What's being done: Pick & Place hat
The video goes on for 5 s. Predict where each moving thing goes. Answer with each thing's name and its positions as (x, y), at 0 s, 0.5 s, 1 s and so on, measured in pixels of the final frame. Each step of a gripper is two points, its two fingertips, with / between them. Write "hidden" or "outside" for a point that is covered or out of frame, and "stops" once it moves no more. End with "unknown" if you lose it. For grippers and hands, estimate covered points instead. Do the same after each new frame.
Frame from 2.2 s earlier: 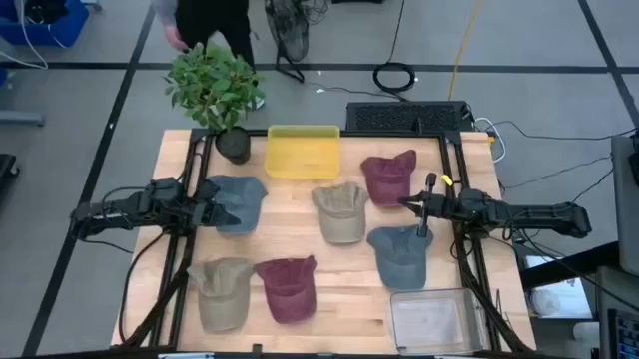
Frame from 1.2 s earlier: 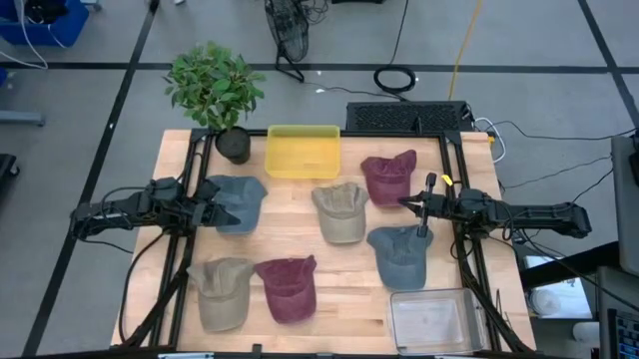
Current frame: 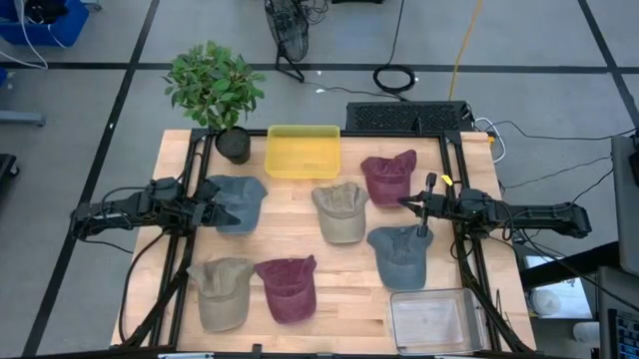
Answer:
robot's left gripper: (241, 223)/(241, 223) (242, 221)/(241, 222) (245, 193)/(245, 195) (243, 186)/(244, 188) (247, 178)/(248, 180) (267, 190)/(267, 193) (268, 202)/(268, 205) (262, 201)/(262, 204) (262, 202)/(262, 205) (263, 214)/(263, 217) (265, 214)/(265, 217)
robot's right gripper: (396, 201)/(396, 201) (396, 200)/(396, 199) (397, 198)/(397, 198) (399, 192)/(399, 192) (399, 193)/(399, 193) (392, 201)/(392, 201) (372, 203)/(374, 196) (350, 228)/(351, 219) (342, 237)/(344, 223) (341, 244)/(343, 228) (340, 245)/(342, 231)

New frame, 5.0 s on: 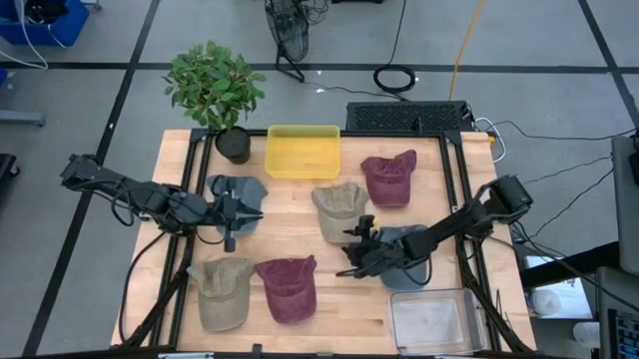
tan baseball cap: (340, 211) (340, 210) (339, 208) (338, 206) (337, 203) (337, 204) (338, 210) (348, 202) (354, 204) (351, 221) (348, 248)
robot's right gripper: (340, 245)/(342, 231) (342, 248)/(342, 234) (344, 238)/(346, 225) (345, 233)/(347, 225) (346, 227)/(347, 225) (347, 228)/(347, 227) (347, 229)/(347, 228) (372, 222)/(373, 221) (379, 220)/(380, 219) (394, 226)/(395, 225) (387, 241)/(387, 239)

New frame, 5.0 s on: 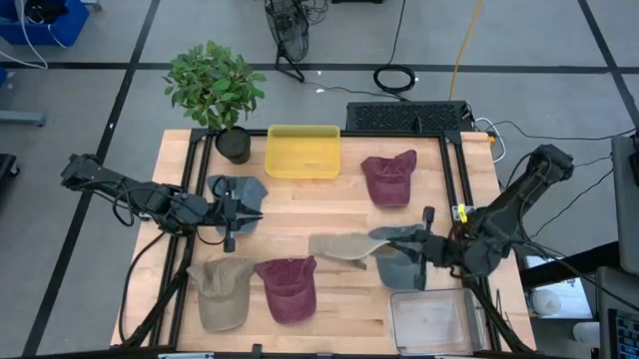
tan baseball cap: (348, 248) (368, 271) (393, 295) (410, 301) (425, 303) (436, 306) (437, 313) (435, 317) (434, 316) (432, 315) (432, 308)
robot's right gripper: (387, 241)/(387, 239) (405, 244)/(405, 243) (428, 250)/(428, 249) (435, 253)/(434, 253) (442, 246)/(442, 246) (443, 258)/(443, 258) (439, 270)/(439, 269) (433, 278)/(433, 277) (429, 273)/(429, 272) (427, 278)/(427, 277) (432, 267)/(432, 266)

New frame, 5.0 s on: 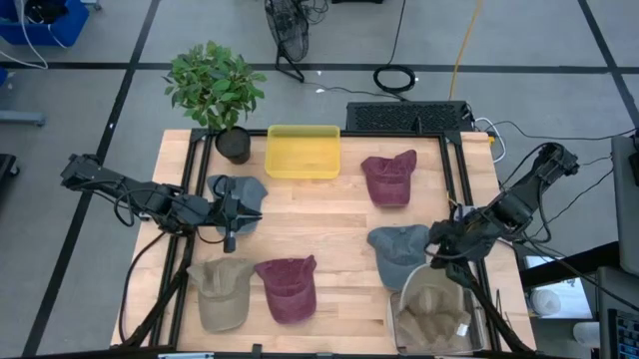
tan baseball cap: (432, 308) (431, 308) (435, 311) (436, 310) (437, 308) (435, 313) (433, 319) (431, 325) stops
robot's right gripper: (432, 267)/(432, 266) (429, 266)/(428, 265) (434, 279)/(434, 278) (440, 271)/(440, 270) (440, 268)/(440, 267) (439, 273)/(439, 273) (435, 286)/(435, 286) (427, 316)/(427, 315) (429, 320)/(431, 314) (426, 331)/(427, 320) (436, 297)/(439, 289)

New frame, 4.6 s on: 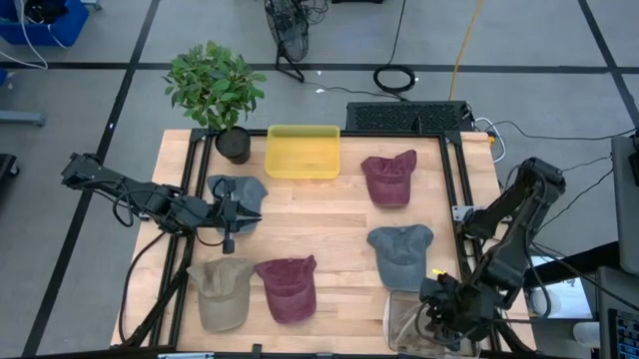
tan baseball cap: (428, 325) (427, 325) (425, 324) (422, 323) (420, 317) (422, 306) (409, 320) (409, 320) (409, 321) stops
clear plastic bin: (432, 324) (430, 323) (428, 323) (424, 322) (420, 317) (425, 306) (409, 322) stops
blue baseball cap: (400, 256) (400, 256) (400, 256) (400, 256) (401, 253) (401, 242) stops
robot's right gripper: (428, 328)/(429, 317) (431, 302)/(433, 294) (431, 319)/(431, 316) (424, 329)/(424, 326) (432, 297)/(432, 297) (433, 295)/(434, 294) (431, 303)/(431, 299) (433, 280)/(434, 277) (420, 288)/(420, 284) (409, 302)/(409, 298) (406, 319)/(406, 315)

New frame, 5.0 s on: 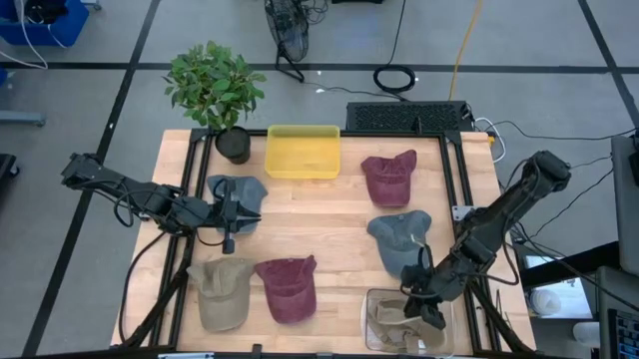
robot's left gripper: (262, 217)/(262, 220) (262, 217)/(262, 220) (263, 214)/(263, 217) (264, 214)/(264, 217) (264, 214)/(264, 217) (263, 214)/(263, 217) (262, 238)/(262, 241) stops
robot's right gripper: (406, 319)/(406, 315) (401, 335)/(401, 331) (394, 335)/(393, 331) (384, 307)/(383, 304) (352, 243)/(352, 239) (324, 226)/(324, 221) (322, 247)/(320, 235) (303, 263)/(300, 253) (292, 277)/(288, 268) (303, 265)/(300, 256) (350, 215)/(351, 207)

